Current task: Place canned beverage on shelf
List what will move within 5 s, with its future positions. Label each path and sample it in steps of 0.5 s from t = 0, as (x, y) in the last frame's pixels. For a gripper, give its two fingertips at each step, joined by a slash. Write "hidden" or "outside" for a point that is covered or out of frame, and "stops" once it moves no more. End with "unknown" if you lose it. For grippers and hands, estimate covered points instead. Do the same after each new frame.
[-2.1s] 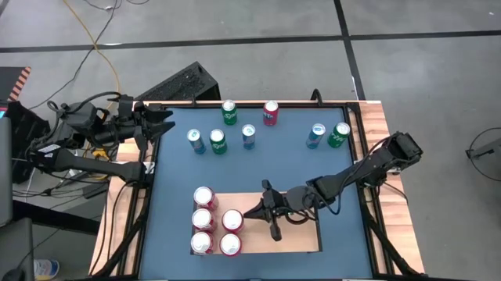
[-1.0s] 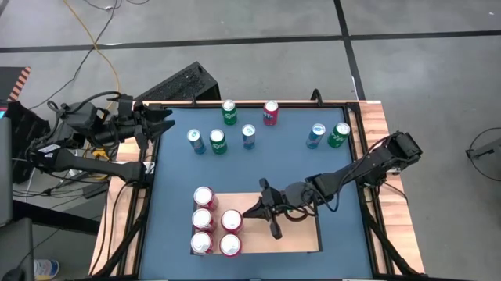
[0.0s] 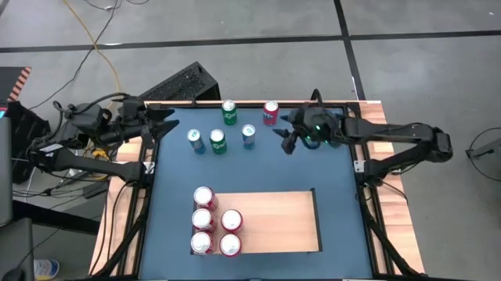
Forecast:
robot's right gripper: (273, 128)/(280, 117) (268, 114)/(280, 102) (262, 112)/(275, 103) (265, 113)/(276, 105) (268, 112)/(273, 109) (265, 105)/(277, 96) (264, 113)/(277, 104) (264, 114)/(275, 106) (266, 115)/(274, 109) (270, 113)/(278, 107) (272, 113)/(279, 105)

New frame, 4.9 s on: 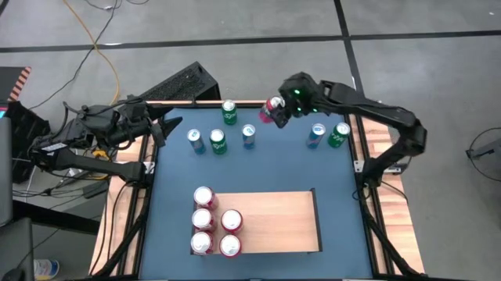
red soda can: (271, 110) (264, 138) (262, 170) (258, 180) (253, 178) (250, 184) (250, 184) (250, 183) (250, 187) (248, 197) (248, 202)
robot's left gripper: (175, 107)/(183, 117) (179, 109)/(187, 118) (179, 111)/(186, 119) (177, 114)/(183, 123) (176, 113)/(182, 124) (177, 116)/(182, 126) stops
robot's right gripper: (272, 110)/(280, 102) (269, 139)/(274, 128) (266, 173)/(268, 160) (260, 184)/(263, 169) (255, 184)/(257, 169) (253, 189)/(254, 174) (253, 190)/(253, 175) (253, 189)/(252, 173) (254, 192)/(251, 177) (253, 201)/(249, 187) (254, 208)/(249, 194)

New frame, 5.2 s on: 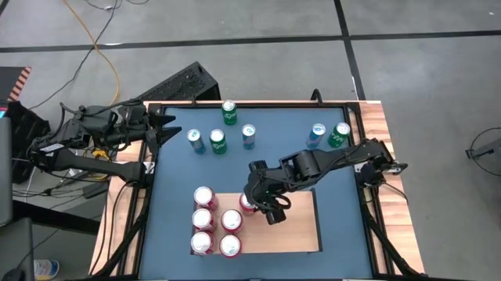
robot's right gripper: (254, 209)/(249, 193) (253, 210)/(247, 190) (250, 205)/(244, 183) (285, 188)/(285, 178) (287, 199)/(287, 199) (274, 198)/(274, 198) (261, 200)/(261, 200) (257, 194)/(257, 194) (264, 203)/(264, 203) (261, 202)/(261, 202) (256, 203)/(256, 203)

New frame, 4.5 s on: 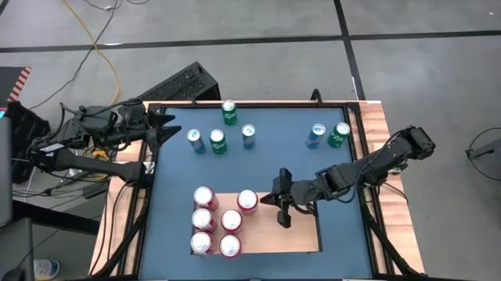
robot's right gripper: (261, 202)/(261, 202) (256, 203)/(256, 203) (250, 206)/(250, 206) (249, 191)/(249, 191) (246, 190)/(246, 190) (244, 181)/(244, 181) (252, 189)/(252, 189) (252, 194)/(252, 194) stops

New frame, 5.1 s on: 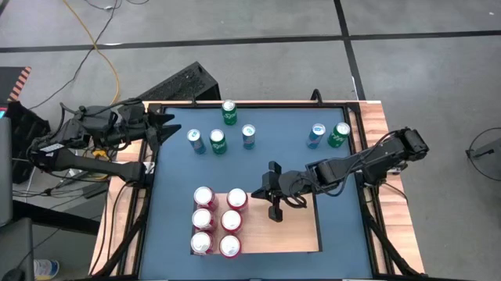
robot's left gripper: (176, 116)/(182, 125) (176, 116)/(182, 125) (175, 114)/(181, 123) (175, 114)/(181, 122) (175, 114)/(181, 122) (175, 114)/(181, 123) (173, 112)/(178, 120) (161, 106)/(166, 116) (153, 106)/(157, 116) (155, 107)/(160, 118) (157, 109)/(162, 118)
robot's right gripper: (252, 195)/(252, 195) (251, 196)/(251, 196) (258, 195)/(258, 195) (252, 197)/(252, 197) (248, 196)/(248, 196) (246, 196)/(246, 196) (257, 182)/(257, 182) (305, 140)/(305, 140) (329, 134)/(329, 134) stops

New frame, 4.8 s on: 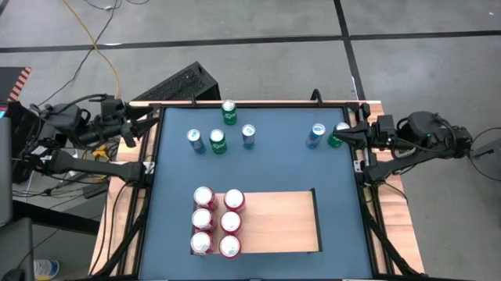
slim blue can: (315, 136) (315, 136) (315, 136) (315, 136) (315, 136) (315, 136) (315, 136) (315, 136) (315, 136) (303, 130) (285, 156)
robot's left gripper: (156, 108)/(160, 118) (166, 115)/(171, 125) (168, 115)/(173, 124) (175, 117)/(182, 126) (167, 116)/(173, 126) (161, 117)/(167, 126) (161, 116)/(167, 126) (160, 115)/(167, 125) (159, 114)/(166, 123) stops
robot's right gripper: (332, 134)/(332, 134) (326, 140)/(326, 140) (316, 137)/(319, 130) (314, 132)/(323, 121) (306, 129)/(317, 119) (310, 128)/(322, 121) (310, 132)/(322, 125) (311, 139)/(321, 132) (312, 140)/(320, 134) (306, 132)/(313, 125) (292, 152)/(295, 140)

